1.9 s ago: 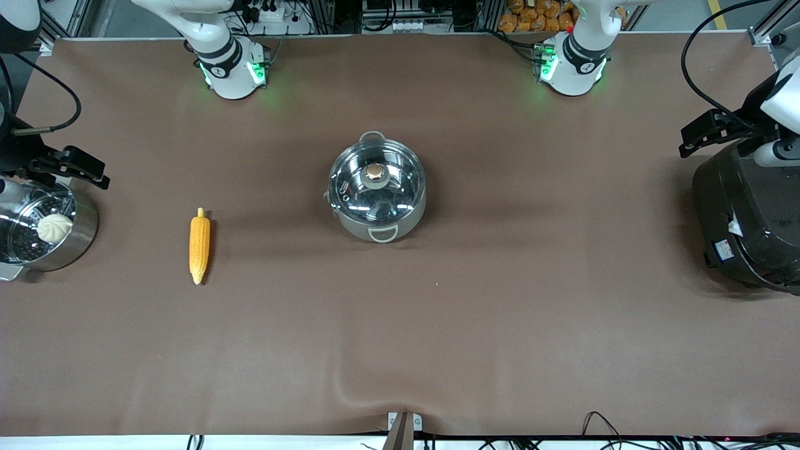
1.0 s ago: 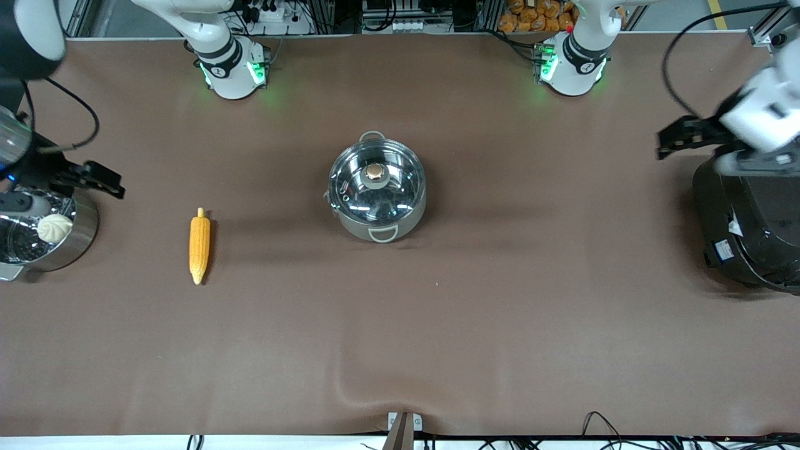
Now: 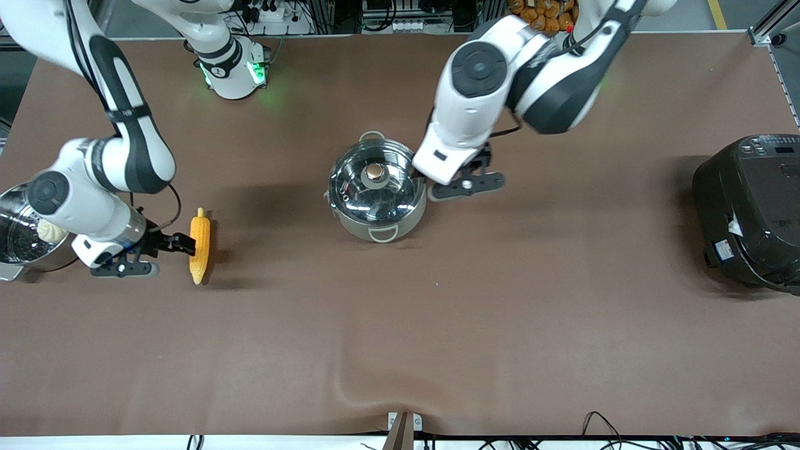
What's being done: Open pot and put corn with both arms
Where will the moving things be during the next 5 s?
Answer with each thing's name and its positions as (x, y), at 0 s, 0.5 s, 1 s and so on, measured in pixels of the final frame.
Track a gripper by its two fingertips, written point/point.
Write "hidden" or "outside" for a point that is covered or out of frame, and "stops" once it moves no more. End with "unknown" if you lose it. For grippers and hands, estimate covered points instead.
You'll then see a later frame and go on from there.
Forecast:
yellow corn cob: (199, 246) (199, 246) (199, 246) (198, 246) (196, 243) (195, 240) (196, 237) (208, 233) (244, 220) (293, 198) (340, 181)
glass pot lid with knob: (376, 180) (376, 180) (376, 180) (376, 180) (376, 180) (376, 180) (378, 181) (421, 194) (505, 222) (559, 230) (571, 223)
robot's left gripper: (425, 178)/(466, 171) (381, 178)/(419, 170) (365, 177)/(399, 169) (358, 178)/(389, 170) (360, 179)/(386, 172) (363, 176)/(381, 171) (364, 175)/(383, 170) (397, 178)/(418, 171) (493, 218)/(515, 210) (567, 230)/(587, 225) (568, 221)/(585, 217)
robot's right gripper: (156, 253)/(191, 252) (174, 262)/(206, 260) (179, 262)/(211, 258) (191, 255)/(209, 253) (191, 252)/(203, 251) (178, 252)/(190, 250) (196, 246)/(208, 246) (203, 243)/(215, 243) (238, 230)/(251, 231) (287, 208)/(301, 210) (337, 189)/(351, 191)

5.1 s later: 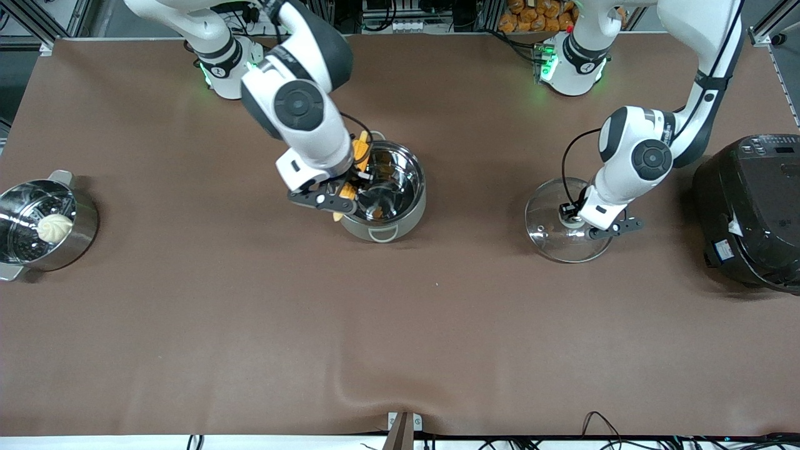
yellow corn cob: (351, 177) (365, 176) (375, 177) (378, 182) stops
robot's left gripper: (566, 218)/(583, 214) (564, 216)/(587, 211) (586, 224)/(623, 217) (623, 222)/(667, 217) (643, 205)/(690, 199) (654, 197)/(703, 191) (660, 190)/(710, 184) (668, 171)/(721, 166) (669, 155)/(722, 151) (668, 143)/(721, 139) (667, 139)/(721, 135)
robot's right gripper: (343, 185)/(356, 188) (357, 184)/(370, 186) (368, 181)/(380, 183) (365, 182)/(384, 185) (354, 189)/(389, 195) (292, 201)/(330, 209) (170, 216)/(212, 222) (111, 212)/(156, 217) (56, 201)/(104, 205) (41, 195)/(90, 198) (46, 187)/(94, 189)

